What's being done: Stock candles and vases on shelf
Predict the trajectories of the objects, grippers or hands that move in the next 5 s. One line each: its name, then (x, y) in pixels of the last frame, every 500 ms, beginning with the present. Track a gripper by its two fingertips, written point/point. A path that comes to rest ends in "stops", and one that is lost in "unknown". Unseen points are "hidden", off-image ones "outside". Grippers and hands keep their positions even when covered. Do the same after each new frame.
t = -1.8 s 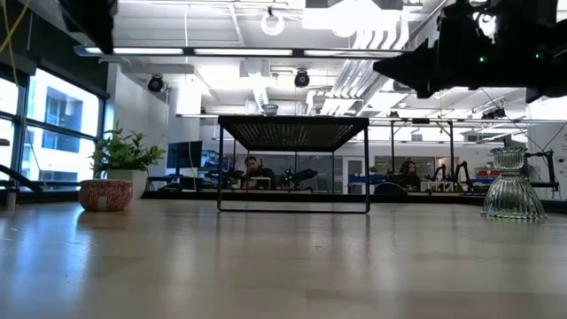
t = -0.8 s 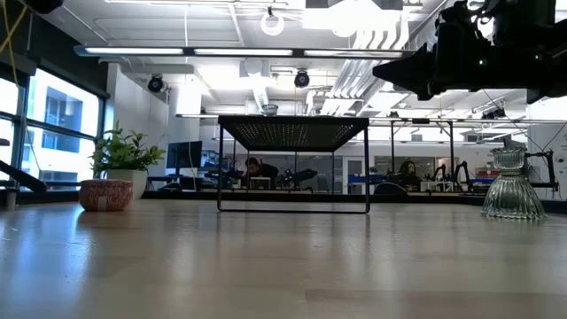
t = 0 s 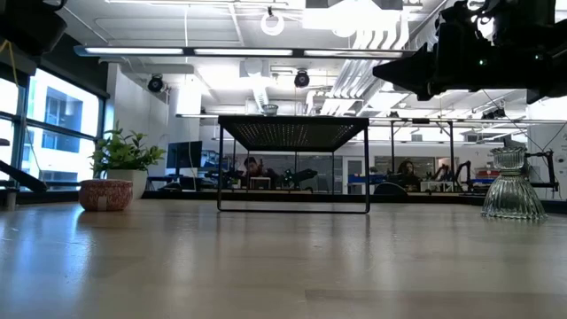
ribbed glass vase: hidden (53, 157) (83, 163) (114, 169) (146, 176) (148, 176) (149, 176) (155, 162) (174, 117) (193, 73) (240, 102)
robot's left gripper: outside (41, 121)/(47, 118) (138, 147)/(143, 146) (153, 142)/(161, 139) (126, 105)/(130, 100) (140, 156)/(142, 153) (131, 156)/(143, 145) (157, 166)/(176, 160) (177, 140)/(187, 136) (205, 56)/(212, 46) (255, 88)/(261, 82)

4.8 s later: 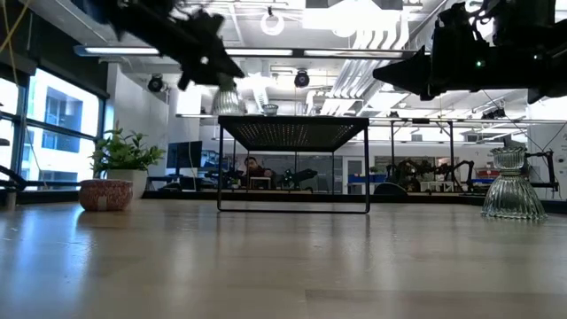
ribbed glass vase: (228, 98) (265, 108) stops
red patterned candle jar: (105, 195) (105, 195) (105, 195) (105, 195) (105, 195) (105, 195) (105, 195) (105, 195) (105, 195) (115, 185) (139, 161)
robot's left gripper: (239, 83)/(245, 76) (274, 99)/(281, 93) (275, 107)/(283, 103) (275, 108)/(284, 102) (273, 107)/(285, 99) (247, 76)/(255, 69) (175, 110)/(175, 109) (113, 136)/(126, 132) (102, 173)/(116, 175) (101, 193)/(115, 194) (100, 193)/(108, 192)

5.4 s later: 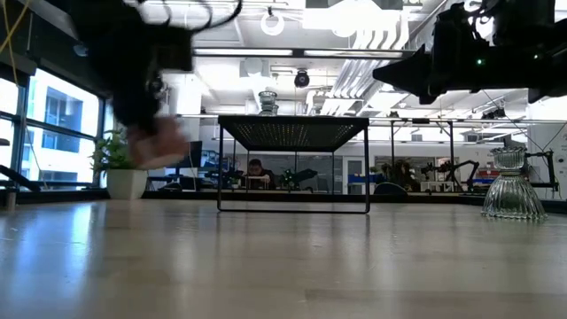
red patterned candle jar: (157, 144) (253, 170) (293, 183) (294, 201) (294, 202) (294, 202) (294, 202) (294, 202) (294, 202) (293, 202) (316, 104)
robot's left gripper: (159, 154)/(155, 138) (274, 174)/(282, 166) (285, 188)/(297, 184) (275, 172)/(278, 167) (204, 96)/(203, 95) (181, 125)/(180, 125) (186, 133)/(186, 133) stops
robot's right gripper: (373, 72)/(373, 72) (369, 60)/(369, 60) (372, 65)/(372, 65) (372, 65)/(372, 65) (365, 78)/(365, 78) (370, 74)/(370, 75) (363, 129)/(364, 130) (303, 153)/(339, 173) (275, 183)/(308, 185) (261, 215)/(292, 210) (271, 93)/(297, 117)

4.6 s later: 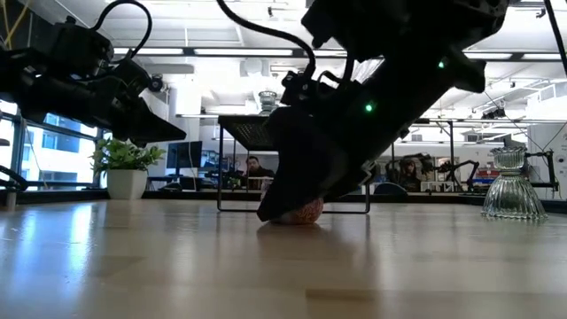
red patterned candle jar: (293, 202) (324, 68) (332, 92) (334, 113) stops
robot's right gripper: (262, 213)/(290, 210) (292, 57)/(316, 79) (320, 117)/(341, 122) (314, 124)/(335, 130) (311, 123)/(337, 129) (302, 112)/(327, 119) (317, 81)/(336, 83) (427, 87)/(428, 88) (536, 123)/(547, 123) (499, 145)/(534, 145) (489, 162)/(512, 162)

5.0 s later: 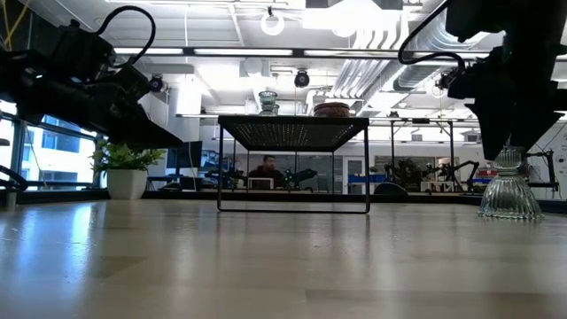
ribbed glass vase: (509, 183) (481, 152) (403, 101) (307, 83) (315, 70) (321, 64) (321, 56) (277, 66) (234, 46) (233, 50) (232, 53)
robot's left gripper: (182, 144)/(182, 144) (163, 152)/(163, 152) (173, 102)/(172, 101) (230, 77)/(219, 51) (293, 67)/(278, 24) (298, 78)/(287, 39) (293, 82)/(276, 44) (273, 65)/(250, 24) (269, 51)/(238, 8) (262, 22)/(245, 1) (261, 42)/(249, 23)
robot's right gripper: (489, 162)/(512, 162) (474, 129)/(487, 133) (401, 70)/(409, 82) (310, 44)/(315, 61) (284, 28)/(288, 46) (279, 24)/(284, 43) (285, 12)/(290, 31) (249, 19)/(260, 37) outside/(230, 17) outside/(228, 16) outside

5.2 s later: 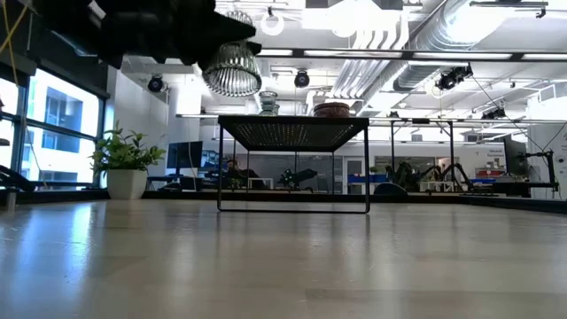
ribbed glass vase: (232, 55) (261, 72) (268, 93) (270, 100) stops
robot's left gripper: (261, 45)/(256, 32) (280, 67)/(281, 59) (284, 88)/(287, 82) (288, 100)/(291, 95) (286, 105)/(291, 97) (280, 98)/(284, 87) (281, 74)/(286, 63) (246, 45)/(244, 38) (208, 76)/(208, 76) (179, 95)/(179, 94) (158, 113)/(158, 113)
robot's right gripper: outside (325, 9)/(325, 11) (348, 22)/(348, 22) (347, 20)/(347, 20) (347, 19)/(347, 20) (347, 19)/(347, 19) (348, 20)/(348, 20) (348, 29)/(348, 29) (364, 58)/(364, 58) (408, 75)/(408, 75) (422, 87)/(422, 87)

